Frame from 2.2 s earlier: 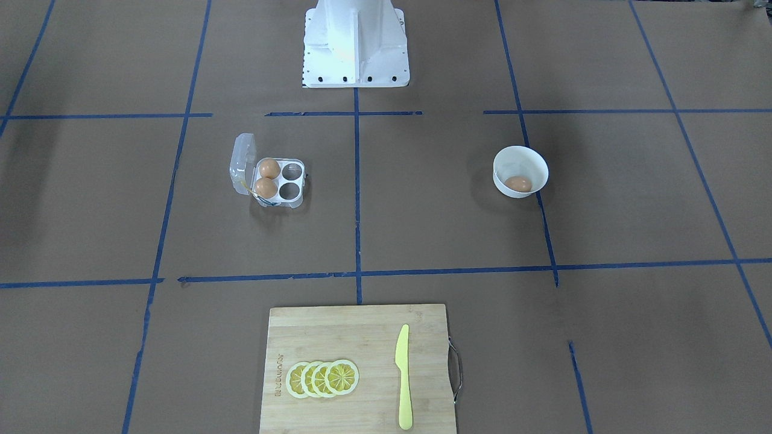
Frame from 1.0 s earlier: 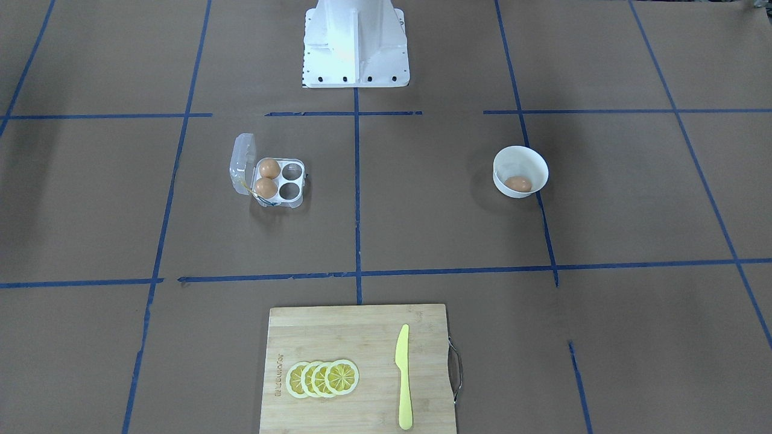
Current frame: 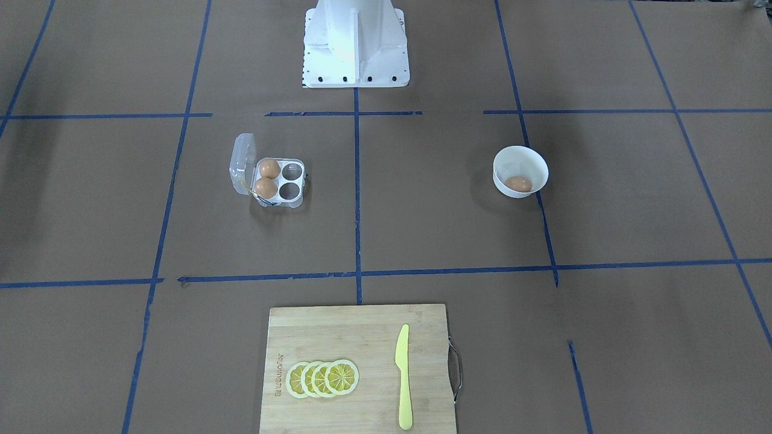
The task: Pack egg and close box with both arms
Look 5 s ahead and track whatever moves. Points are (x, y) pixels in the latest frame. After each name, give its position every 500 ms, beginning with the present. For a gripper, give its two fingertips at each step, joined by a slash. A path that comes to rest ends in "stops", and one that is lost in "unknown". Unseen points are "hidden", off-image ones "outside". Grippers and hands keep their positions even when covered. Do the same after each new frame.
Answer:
robot's left gripper: outside outside/(770, 159) (746, 185)/(703, 169) (663, 176)/(628, 173) (602, 172)/(574, 177) (550, 166)/(532, 182) (537, 164)/(525, 183) (531, 162)/(520, 182) (522, 171)/(513, 190) stops

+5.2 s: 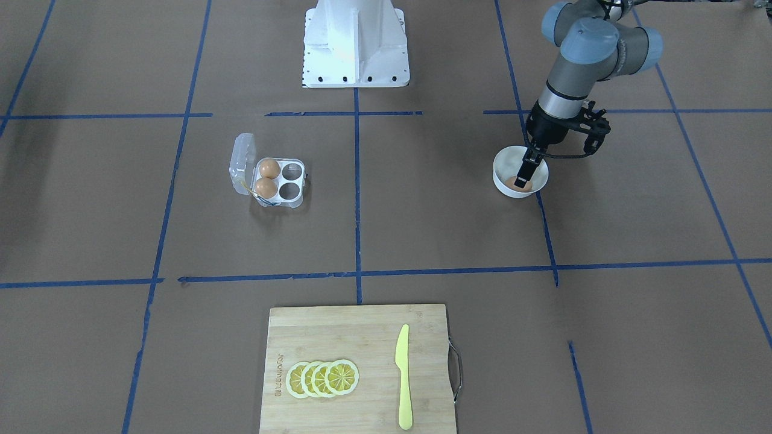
brown egg: (519, 183) (522, 181) (523, 180) (523, 180) (523, 180) (523, 174) (509, 167) (462, 164) (412, 162) (359, 162) (305, 161)
robot's left gripper: (526, 171)/(518, 187) (525, 172)/(517, 187) (526, 174)/(518, 188) (525, 175)/(518, 187) (525, 175)/(519, 187) (524, 171)/(517, 182) (522, 158)/(515, 168) (469, 158)/(455, 167) (384, 156)/(364, 159) (317, 164)/(295, 161) (294, 162)/(273, 159)

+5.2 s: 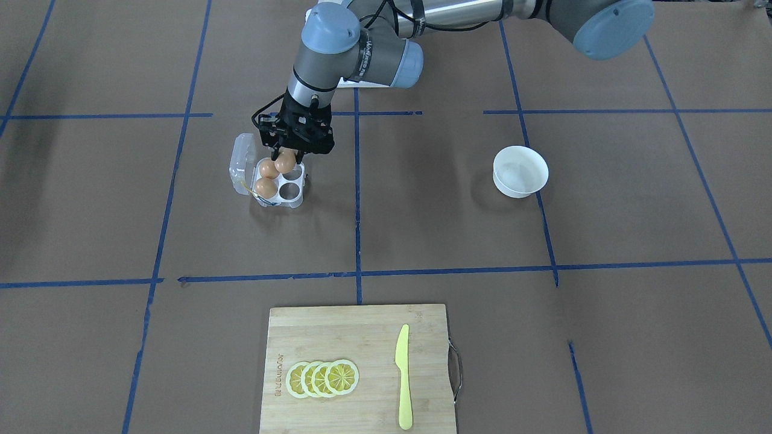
robot's left gripper: (293, 162)/(272, 158) (297, 164)/(271, 159) (317, 170)/(289, 164) (385, 181)/(357, 174) (443, 206)/(414, 196) (475, 208)/(445, 198) (591, 208)/(557, 196) outside/(735, 187) outside outside outside
robot's right gripper: outside outside (17, 182)/outside (166, 192)/(131, 194) (286, 167)/(251, 168) (291, 142)/(252, 143) (171, 153)/(133, 152) (13, 153)/outside outside outside outside

